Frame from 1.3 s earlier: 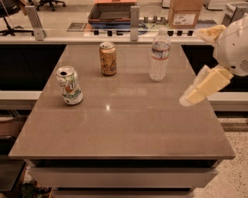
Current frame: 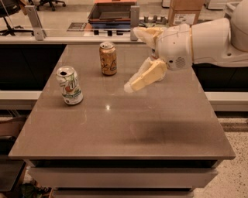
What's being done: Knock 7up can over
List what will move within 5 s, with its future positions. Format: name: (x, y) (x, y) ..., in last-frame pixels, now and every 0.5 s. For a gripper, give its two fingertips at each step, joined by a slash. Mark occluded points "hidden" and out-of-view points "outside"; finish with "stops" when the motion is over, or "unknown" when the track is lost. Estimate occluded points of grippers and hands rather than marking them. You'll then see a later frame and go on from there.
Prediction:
robot gripper with cream fingers: (127, 89)/(135, 31) (120, 91)/(128, 33) (112, 91)/(123, 39) (102, 90)/(116, 44) (88, 91)/(106, 46) (76, 96)/(94, 54) (66, 102)/(84, 61) (59, 102)/(77, 62) (56, 98)/(72, 65) (54, 92)/(67, 69) (55, 87)/(67, 68)

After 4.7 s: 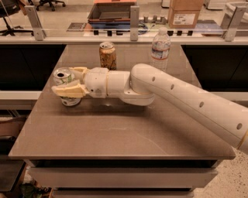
white and green 7up can: (67, 87) (69, 84) (71, 80) (75, 78) (83, 78) (89, 81) (86, 85) (82, 88) (77, 91) (72, 94) (71, 95)
robot gripper with cream fingers: (54, 89)/(66, 70) (55, 86)/(67, 66) (56, 83)/(69, 63) (60, 81)/(72, 61) (68, 82)/(78, 62) (73, 84)/(82, 65) (71, 89)/(79, 70) (67, 94)/(75, 75) (62, 99)/(70, 80) (58, 103)/(66, 84) (58, 104)/(65, 85)

